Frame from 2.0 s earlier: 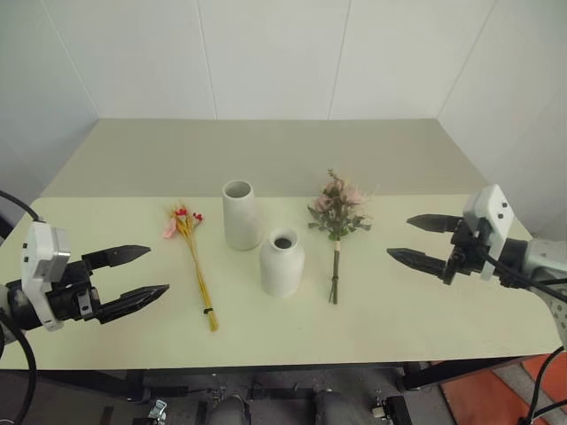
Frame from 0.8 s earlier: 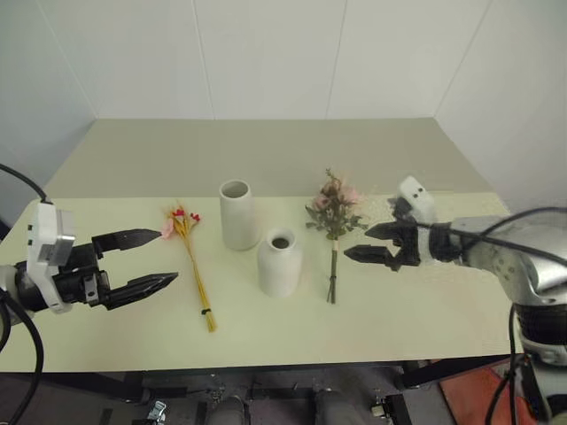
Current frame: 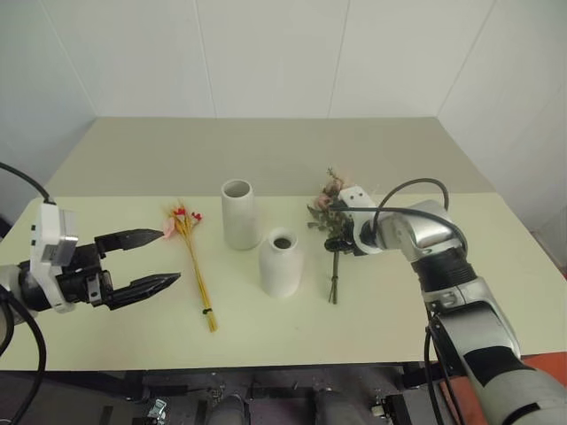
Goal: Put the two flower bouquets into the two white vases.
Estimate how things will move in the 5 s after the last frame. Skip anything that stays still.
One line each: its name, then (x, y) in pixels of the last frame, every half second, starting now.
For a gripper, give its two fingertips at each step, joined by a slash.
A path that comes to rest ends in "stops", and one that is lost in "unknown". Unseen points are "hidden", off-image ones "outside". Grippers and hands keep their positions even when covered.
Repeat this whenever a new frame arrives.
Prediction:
pink rose bouquet: (338, 225) (337, 211) (332, 73) (303, 87) (295, 75) (294, 54) (286, 72) (276, 110) (272, 131) (276, 151) (281, 159)
left gripper: (164, 233)/(181, 274) (164, 233)/(181, 274) (165, 228)/(182, 267) (166, 224)/(181, 264) (166, 222)/(182, 264) (168, 223)/(183, 264) (168, 222)/(183, 264) (167, 219)/(181, 261) (165, 214)/(178, 256) (161, 220)/(175, 258) (154, 234)/(177, 262)
right gripper: (335, 239)/(325, 245) (346, 225)/(340, 229) (322, 120)/(318, 123) (292, 143)/(288, 147) (285, 136)/(280, 139) (283, 118)/(279, 121) (274, 136)/(269, 140) (271, 166)/(262, 172) (278, 184)/(261, 193) (295, 192)/(276, 209) (327, 183)/(310, 206)

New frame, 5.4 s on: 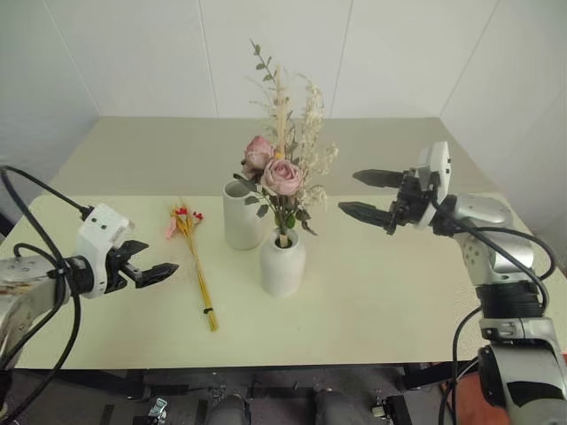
yellow-stemmed bouquet with red flowers: (192, 259) (192, 259) (192, 259) (155, 264) (169, 136) (210, 54) (245, 69) (243, 53) (234, 81) (250, 140) (252, 141)
left gripper: (149, 245)/(179, 266) (172, 252)/(195, 266) (195, 258)/(209, 265) (156, 259)/(160, 263) (171, 153)/(175, 157) (213, 71)/(218, 74) (250, 85)/(254, 87) (247, 66)/(252, 68) (237, 89)/(243, 91) (230, 129)/(247, 138) (186, 183)/(207, 204)
right gripper: (352, 175)/(338, 205) (351, 175)/(339, 205) (350, 174)/(338, 205) (350, 177)/(338, 209) (351, 176)/(337, 207) (358, 176)/(343, 206) (364, 179)/(347, 209) (364, 177)/(347, 207) (364, 178)/(346, 207) (362, 178)/(346, 208) (377, 193)/(359, 224)

